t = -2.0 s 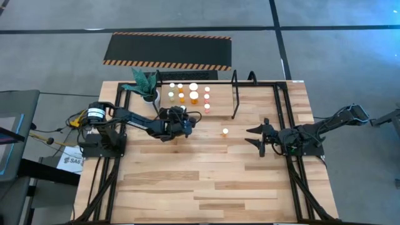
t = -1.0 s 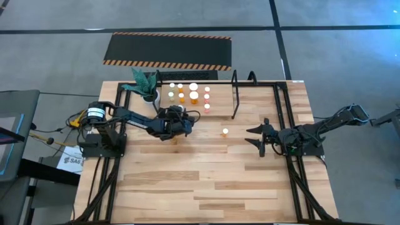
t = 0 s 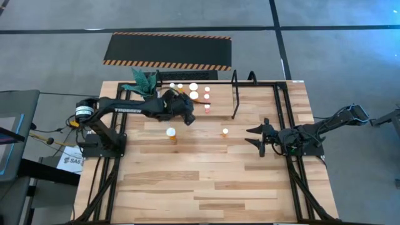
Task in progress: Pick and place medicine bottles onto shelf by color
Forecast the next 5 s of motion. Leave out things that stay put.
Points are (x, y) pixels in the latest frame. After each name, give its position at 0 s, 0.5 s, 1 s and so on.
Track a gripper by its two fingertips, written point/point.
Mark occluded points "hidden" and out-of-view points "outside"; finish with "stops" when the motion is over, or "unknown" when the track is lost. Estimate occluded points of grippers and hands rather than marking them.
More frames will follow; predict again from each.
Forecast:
robot's left gripper: (182, 100)/(188, 106) (184, 106)/(185, 114) (183, 101)/(183, 112) (182, 102)/(182, 112) (182, 103)/(182, 111) (182, 105)/(182, 109) (177, 106)/(178, 110) (174, 104)/(174, 108) (167, 107)/(168, 111) (169, 112)/(169, 116) (151, 131)/(152, 135)

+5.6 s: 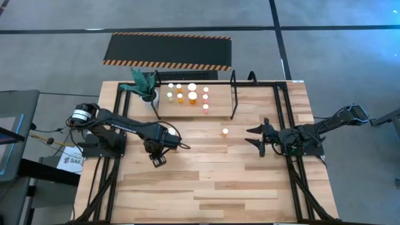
robot's left gripper: (152, 150)/(154, 154) (151, 155)/(153, 159) (151, 155)/(154, 158) (152, 152)/(157, 158) (151, 152)/(156, 158) (152, 153)/(155, 156) (154, 140)/(157, 144) (164, 122)/(165, 127) (166, 113)/(166, 117) (168, 106)/(168, 110) (168, 106)/(167, 111)

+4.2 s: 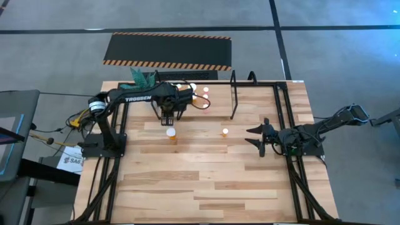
robot's left gripper: (168, 108)/(167, 112) (168, 107)/(168, 111) (169, 105)/(169, 109) (170, 105)/(169, 110) (170, 104)/(169, 111) (176, 98)/(177, 106) (198, 111)/(199, 120) (224, 123)/(224, 133) (231, 126)/(231, 135) (227, 126)/(228, 134) (225, 126)/(227, 135)

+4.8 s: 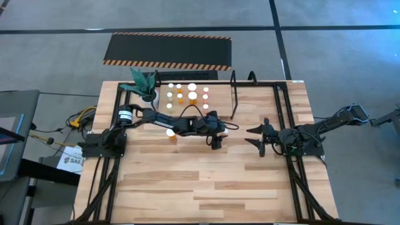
small amber bottle with white cap: (225, 133) (225, 133) (225, 133) (225, 133) (225, 133) (225, 133) (221, 130) (204, 121) hidden hidden hidden
robot's left gripper: (226, 126)/(227, 135) (227, 130)/(228, 138) (227, 129)/(228, 137) (225, 127)/(227, 135) (225, 126)/(227, 134) (225, 130)/(226, 133) (223, 127)/(224, 132) (206, 119)/(208, 123) (186, 109)/(190, 111) (179, 106)/(182, 108) (177, 107)/(181, 109)

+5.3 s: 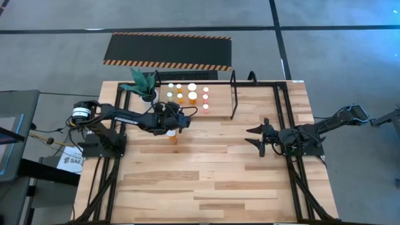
robot's left gripper: (178, 107)/(181, 109) (178, 106)/(182, 108) (177, 105)/(181, 107) (178, 105)/(183, 107) (178, 105)/(183, 107) (180, 106)/(185, 108) (178, 106)/(184, 108) (179, 103)/(186, 106) (185, 111)/(191, 116) (180, 125)/(186, 130) (176, 125)/(184, 131)

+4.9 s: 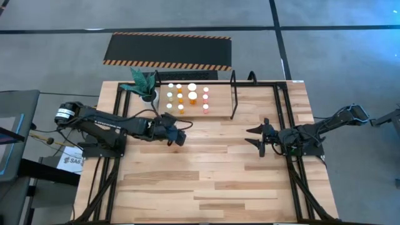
robot's left gripper: (176, 127)/(184, 132) (171, 128)/(180, 134) (169, 128)/(178, 133) (166, 129)/(175, 133) (166, 129)/(175, 134) (170, 130)/(176, 133) (180, 127)/(186, 131) (190, 121)/(196, 126) (191, 111)/(196, 116) (191, 106)/(195, 112) (192, 105)/(196, 111)

